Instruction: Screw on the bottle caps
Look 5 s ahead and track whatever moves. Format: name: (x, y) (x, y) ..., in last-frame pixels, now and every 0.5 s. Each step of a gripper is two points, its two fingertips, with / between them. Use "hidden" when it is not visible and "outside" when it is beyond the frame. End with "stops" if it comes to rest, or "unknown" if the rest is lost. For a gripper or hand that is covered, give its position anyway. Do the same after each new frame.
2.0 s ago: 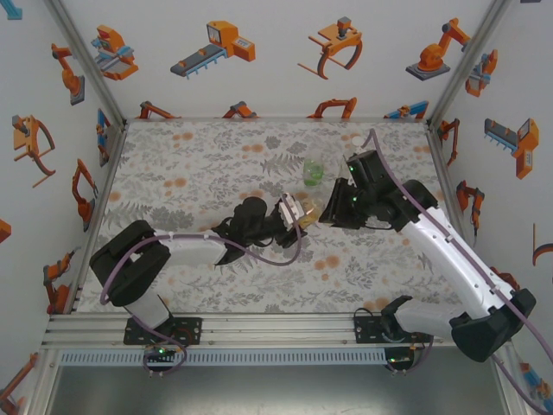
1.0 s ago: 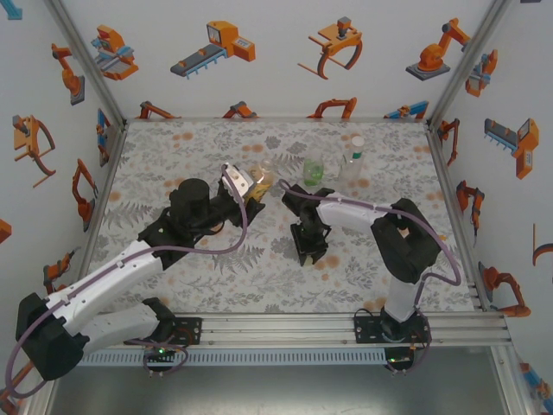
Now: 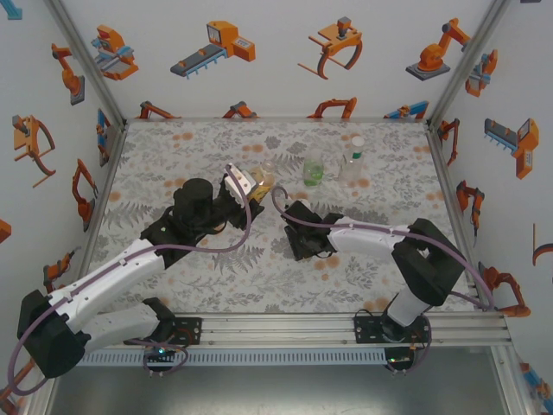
yellow-labelled bottle: (260, 182) (260, 182) (262, 182) (267, 188) (270, 216) (274, 235) (276, 244) (276, 246) (275, 249) (275, 250) (275, 241)
pale yellow bottle cap: hidden hidden hidden hidden (308, 215) (304, 229) (300, 237) (297, 241) (296, 243) (296, 243) (294, 234)
robot's left gripper: (255, 183)/(267, 197) (255, 183)/(268, 197) (256, 183)/(268, 197) (260, 190)/(270, 205) (267, 213)/(272, 231) (272, 233)/(273, 253) (274, 241)/(273, 260) (274, 244)/(273, 263) (275, 247)/(273, 266) (275, 247)/(273, 267) (274, 241)/(274, 260)
robot's right gripper: (293, 243)/(305, 239) (293, 244)/(304, 241) (295, 245)/(304, 242) (299, 235)/(308, 232) (304, 206)/(312, 200) (299, 230)/(299, 216) (297, 241)/(296, 227) (295, 243)/(292, 229) (294, 249)/(290, 235) (294, 252)/(290, 237) (286, 236)/(287, 224)

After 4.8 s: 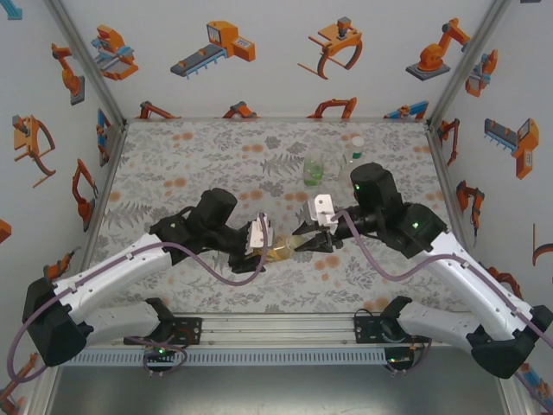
yellow-labelled bottle: (275, 249) (275, 228) (281, 215) (285, 215) (288, 214) (291, 218) (290, 238) (289, 247) (289, 247) (289, 247) (286, 237)
pale yellow bottle cap: (296, 242) (291, 221) (296, 202) (300, 203) (303, 203) (306, 208) (306, 229) (306, 238) (305, 238) (305, 239) (303, 227)
robot's left gripper: (276, 245)/(274, 264) (275, 224)/(279, 242) (281, 211)/(287, 228) (289, 207)/(295, 224) (291, 207)/(297, 225) (292, 215)/(295, 233) (294, 240)/(291, 258) (292, 249)/(287, 267) (291, 251)/(287, 268) (291, 250)/(287, 268) (289, 232)/(290, 251)
robot's right gripper: (290, 246)/(288, 232) (289, 206)/(296, 201) (301, 187)/(310, 190) (296, 184)/(312, 188) (298, 183)/(319, 183) (305, 217)/(318, 194) (310, 247)/(310, 220) (301, 248)/(299, 227) (300, 246)/(298, 227) (298, 244)/(297, 231) (295, 218)/(300, 208)

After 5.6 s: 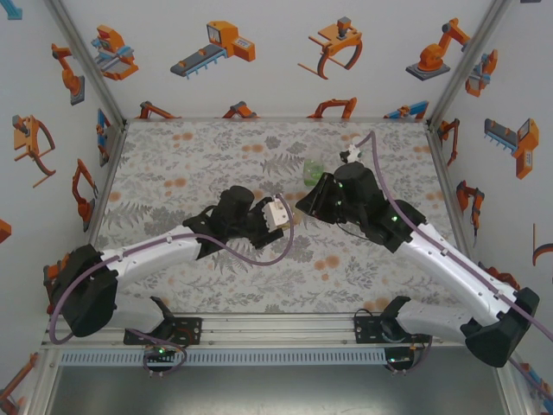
yellow-labelled bottle: (282, 216) (287, 225) (292, 237) (294, 253) (293, 254) (289, 241) (286, 223) (289, 213) (292, 228) (294, 243) (296, 255)
pale yellow bottle cap: (300, 205) (304, 215) (307, 227) (310, 244) (310, 246) (305, 233) (302, 215) (306, 201) (309, 218) (312, 235) (314, 249)
robot's left gripper: (284, 214)/(289, 231) (289, 209)/(294, 227) (299, 237)/(297, 256) (299, 254)/(293, 272) (299, 255)/(293, 273) (297, 244)/(295, 262) (286, 213)/(291, 230) (284, 206)/(291, 224) (286, 209)/(292, 227) (295, 240)/(293, 258) (297, 258)/(290, 275)
robot's right gripper: (305, 190)/(313, 194) (300, 185)/(318, 185) (302, 224)/(309, 200) (305, 253)/(303, 230) (305, 251)/(303, 235) (299, 234)/(301, 221) (306, 192)/(314, 192) (315, 187)/(323, 191) (308, 185)/(327, 187) (303, 228)/(315, 203) (308, 257)/(309, 233)

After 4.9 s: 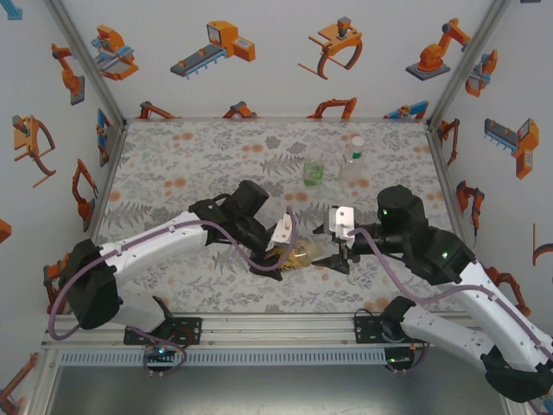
yellow-labelled bottle: (296, 255) (296, 256) (295, 255) (293, 247) (291, 220) (290, 210) (294, 216) (293, 232) (287, 249) stops
pale yellow bottle cap: (314, 249) (314, 250) (313, 251) (310, 240) (308, 211) (308, 200) (309, 205) (308, 222) (303, 242) stops
robot's left gripper: (297, 257)/(291, 274) (296, 259)/(290, 276) (297, 259)/(290, 276) (294, 247)/(291, 265) (287, 215)/(292, 232) (285, 207)/(293, 223) (287, 204)/(295, 220) (305, 230)/(302, 251) (303, 250)/(293, 270) stops
robot's right gripper: (308, 257)/(308, 231) (309, 257)/(309, 236) (308, 256)/(308, 242) (304, 236)/(308, 225) (311, 194)/(320, 195) (316, 186)/(324, 191) (316, 175)/(328, 172) (308, 212)/(314, 188) (308, 249)/(303, 223) (307, 248)/(302, 227) (307, 249)/(301, 227)

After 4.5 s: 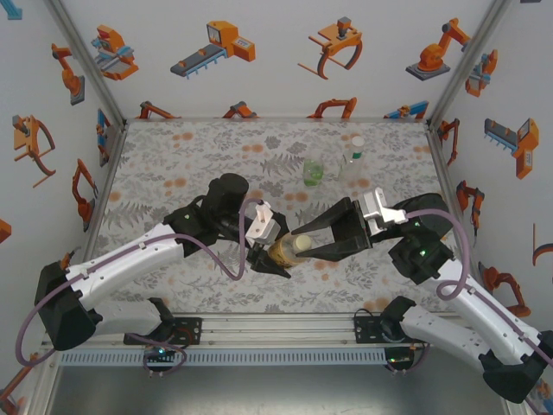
yellow-labelled bottle: (287, 251) (287, 251) (287, 251) (291, 231) (293, 213) (293, 207) (293, 197) (288, 172) (282, 162) (279, 164) (278, 165)
pale yellow bottle cap: (302, 243) (302, 244) (302, 244) (305, 220) (305, 198) (303, 191) hidden hidden hidden (277, 144) (277, 144)
robot's left gripper: (302, 252)/(292, 271) (302, 252)/(292, 272) (302, 253)/(292, 273) (302, 229)/(299, 250) (296, 204)/(303, 222) (295, 195)/(305, 218) (279, 189)/(292, 213) (256, 194)/(272, 218) (250, 198)/(267, 220) stops
robot's right gripper: (307, 248)/(302, 227) (307, 249)/(301, 227) (304, 239)/(303, 234) (303, 219)/(304, 206) (308, 177)/(316, 171) (307, 173)/(316, 169) (292, 163)/(301, 157) (281, 132)/(290, 127) (275, 125)/(283, 120) (272, 126)/(280, 121) (270, 127)/(279, 121)

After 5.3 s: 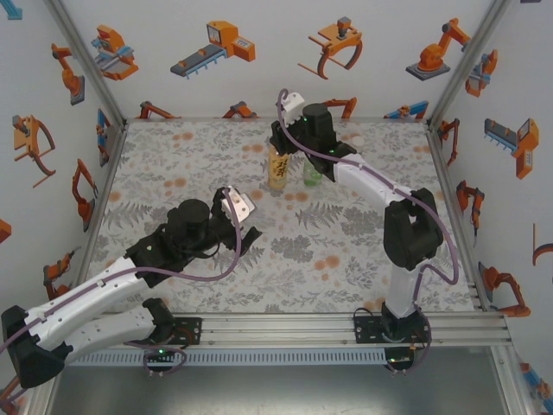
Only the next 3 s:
robot's left gripper: (248, 199)/(265, 222) (245, 195)/(264, 217) (231, 187)/(256, 208) (197, 186)/(228, 198) (168, 194)/(199, 198) (159, 197)/(188, 197) (160, 193)/(188, 191)
robot's right gripper: (268, 128)/(280, 121) (267, 124)/(282, 115) (287, 117)/(307, 104) (335, 165)/(365, 154) (365, 197)/(395, 195) (371, 197)/(400, 198) (372, 197)/(402, 200)

